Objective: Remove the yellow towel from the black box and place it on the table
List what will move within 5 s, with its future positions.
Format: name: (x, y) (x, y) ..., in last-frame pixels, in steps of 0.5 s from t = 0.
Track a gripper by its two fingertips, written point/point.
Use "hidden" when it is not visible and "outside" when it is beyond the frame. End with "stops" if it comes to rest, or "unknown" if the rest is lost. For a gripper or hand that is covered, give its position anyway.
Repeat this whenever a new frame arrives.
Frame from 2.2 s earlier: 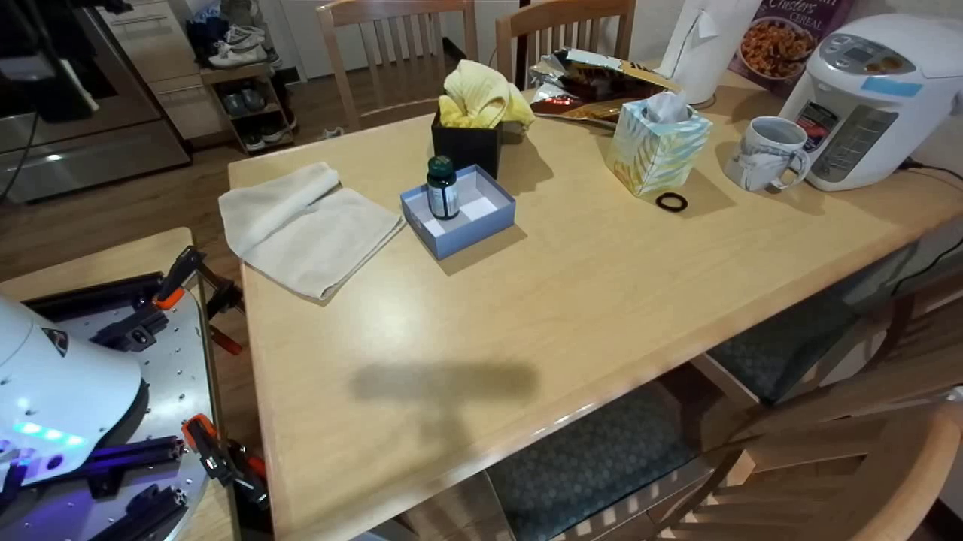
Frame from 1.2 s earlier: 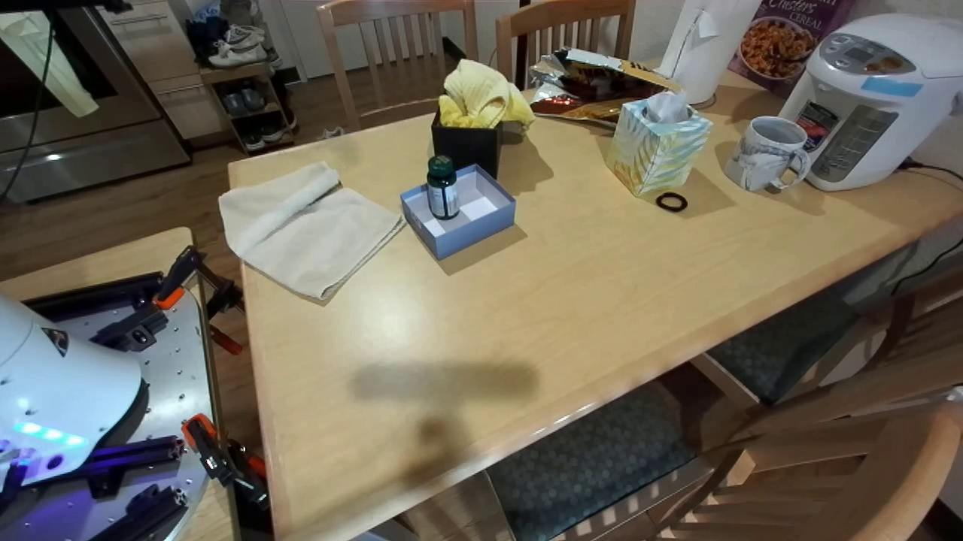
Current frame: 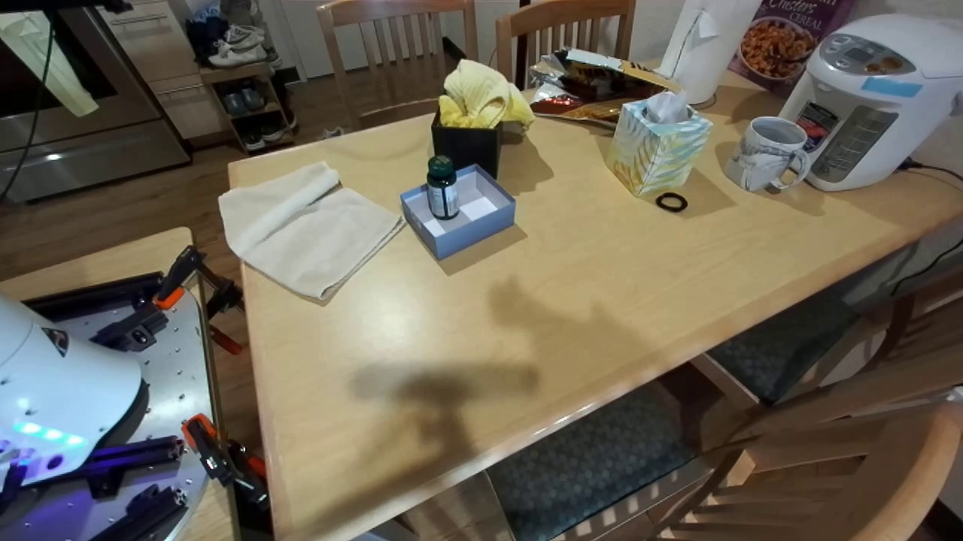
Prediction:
yellow towel: (483, 98) (483, 98) (483, 98) (483, 98) (483, 98) (483, 98) (483, 99) (482, 99) (484, 94) (494, 81) (509, 70)
gripper: outside outside (524, 33)/(469, 32) (511, 49)/(458, 42) (505, 97)/(458, 86) (512, 100)/(466, 92) (507, 111)/(480, 107) (500, 107)/(495, 106) (497, 68)/(493, 68) (493, 4)/(488, 4) outside

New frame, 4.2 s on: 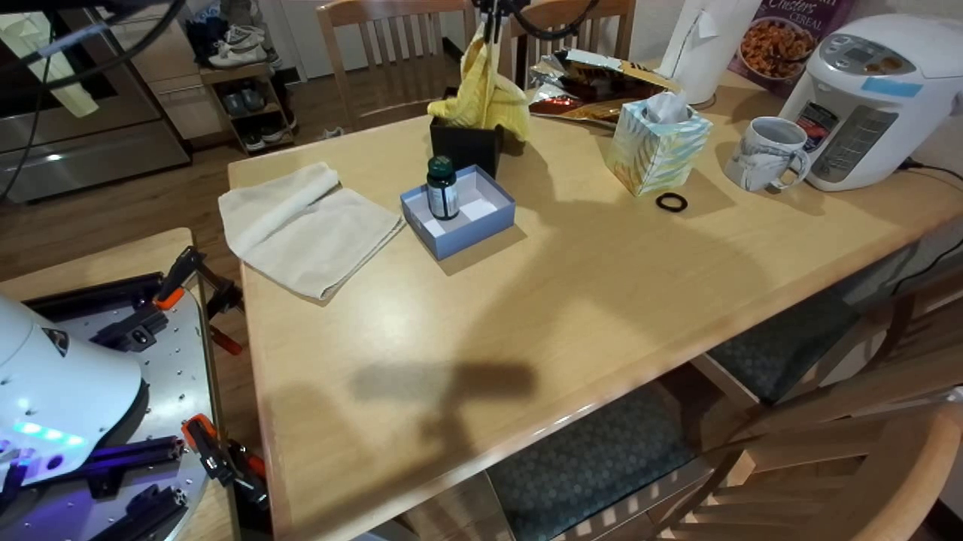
yellow towel: (484, 92) (500, 74) (515, 69) (534, 73) (561, 85) (580, 112) (597, 140) (576, 159) (554, 178) (541, 189) (548, 191)
gripper: (493, 42)/(489, 41) outside outside outside outside outside outside (560, 88)/(557, 84) (512, 122)/(509, 118) (486, 127)/(482, 125) (537, 126)/(533, 123)

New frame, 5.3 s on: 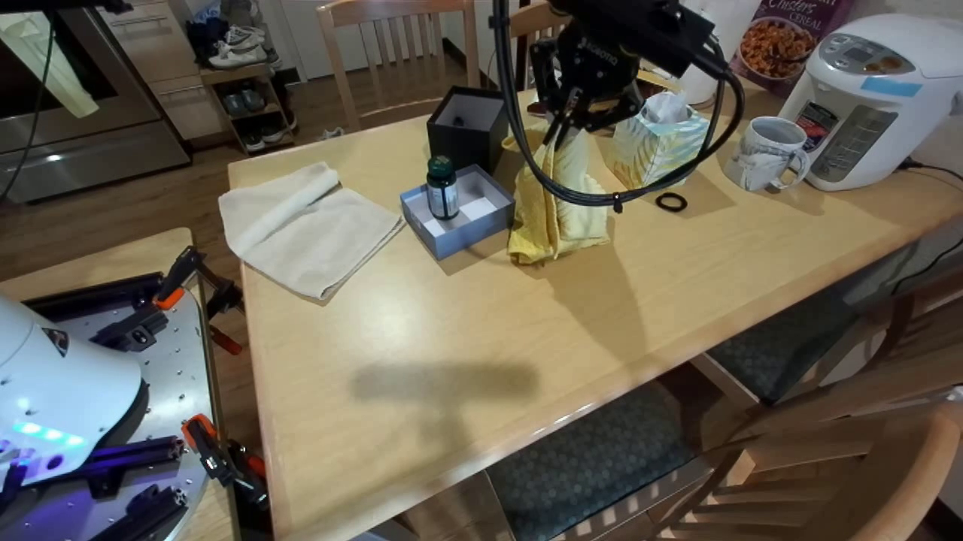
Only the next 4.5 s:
yellow towel: (555, 197) (550, 221) (549, 222) (546, 224) (565, 222) (593, 217) (609, 210) (613, 204) (604, 206) (596, 208)
gripper: (555, 148)/(550, 145) (550, 200)/(546, 197) (555, 222)/(551, 220) (528, 200)/(525, 198) (543, 205)/(540, 203) (576, 199)/(567, 196) (597, 194)/(562, 183) (654, 129)/(594, 121) (642, 77)/(579, 68) (538, 5)/outside

